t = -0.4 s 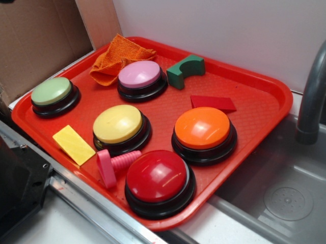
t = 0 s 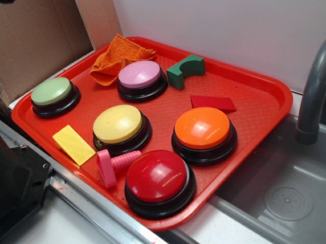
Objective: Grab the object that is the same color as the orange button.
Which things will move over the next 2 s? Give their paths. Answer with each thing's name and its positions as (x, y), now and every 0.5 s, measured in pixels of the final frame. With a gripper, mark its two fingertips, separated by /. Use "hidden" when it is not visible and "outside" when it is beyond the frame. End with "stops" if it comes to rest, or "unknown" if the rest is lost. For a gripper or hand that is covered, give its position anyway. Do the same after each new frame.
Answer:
robot's right gripper: outside/(10, 4) (20, 21)/(56, 22) (57, 48)/(93, 36) (89, 72)/(121, 59) (101, 79)/(130, 66)

